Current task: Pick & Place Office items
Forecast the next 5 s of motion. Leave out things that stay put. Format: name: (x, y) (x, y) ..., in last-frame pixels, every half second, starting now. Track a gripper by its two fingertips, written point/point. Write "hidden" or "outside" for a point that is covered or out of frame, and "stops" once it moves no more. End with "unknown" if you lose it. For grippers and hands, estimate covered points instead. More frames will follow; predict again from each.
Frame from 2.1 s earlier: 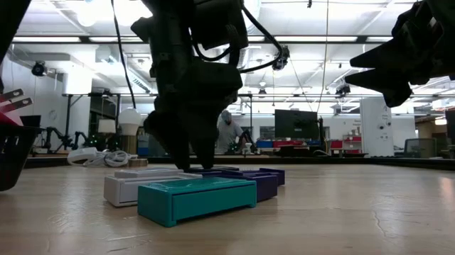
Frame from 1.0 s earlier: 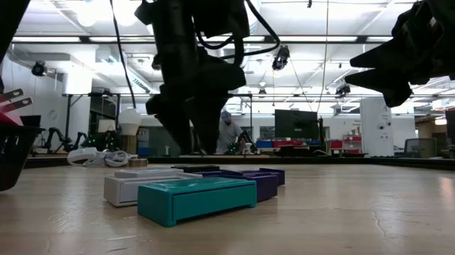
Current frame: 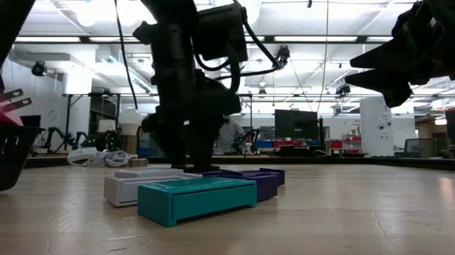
black plastic box: (196, 171) (196, 171) (198, 170) (192, 140) (139, 48) hidden hidden hidden hidden hidden hidden
robot's left gripper: (183, 174)/(203, 177) (185, 176)/(199, 178) (192, 175)/(202, 176) (187, 146)/(200, 144) (139, 63)/(151, 54) (21, 42)/(38, 30) outside outside outside outside outside

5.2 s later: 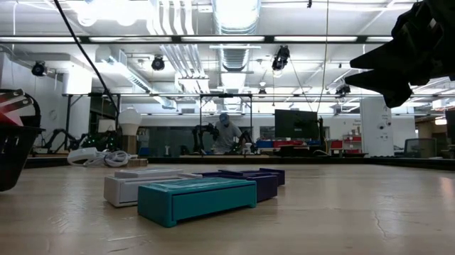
white plastic box: (149, 177) (149, 177) (149, 177) (149, 177) (149, 177) (149, 177) (147, 177) (146, 177) (146, 178) (115, 126) (72, 54)
robot's left gripper: outside outside (11, 65)/(27, 44) (116, 118)/(135, 104) (147, 155)/(170, 144) (149, 168)/(173, 161) (149, 182)/(173, 177) (152, 181)/(172, 177) (158, 180)/(172, 177) (156, 131)/(166, 125) (99, 64)/(106, 54)

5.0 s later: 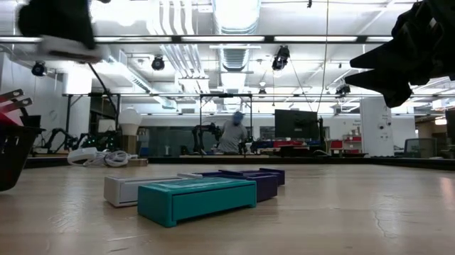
robot's left gripper: (92, 63)/(98, 52) outside outside outside outside outside outside outside (56, 89)/(62, 71) (145, 126)/(163, 114) (172, 151)/(195, 147)

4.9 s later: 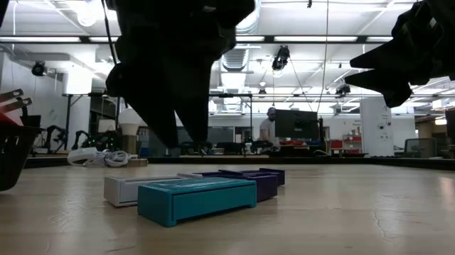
white plastic box: (152, 189) (152, 189) (152, 189) (152, 189) (151, 187) (147, 119) (86, 64) hidden hidden hidden hidden
robot's left gripper: (175, 146)/(198, 140) (151, 152)/(172, 148) (156, 175)/(179, 179) (154, 191)/(177, 199) (157, 192)/(170, 196) (156, 131)/(165, 129) (101, 73)/(110, 70) outside outside outside outside

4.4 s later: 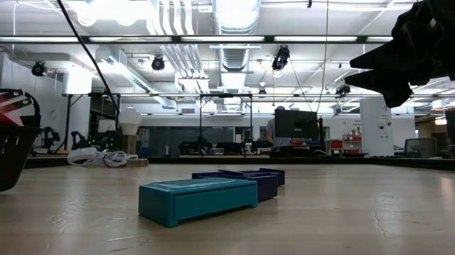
robot's left gripper: outside outside outside outside outside outside outside (106, 85)/(124, 71) (190, 119)/(208, 106) (240, 144)/(260, 133) (249, 154)/(272, 147)

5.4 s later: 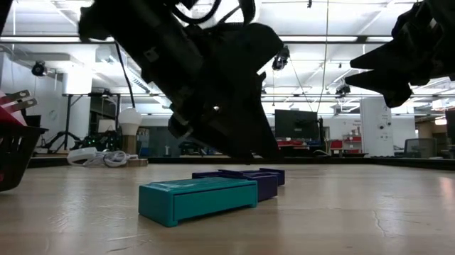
purple plastic box: (252, 178) (252, 178) (252, 178) (253, 178) (247, 155) (205, 92) (110, 49) hidden hidden hidden hidden
robot's left gripper: (252, 159)/(275, 156) (254, 160)/(279, 163) (253, 178)/(278, 184) (255, 179)/(275, 184) (258, 176)/(272, 179) (226, 92)/(236, 88) (131, 63)/(139, 54) outside outside outside outside

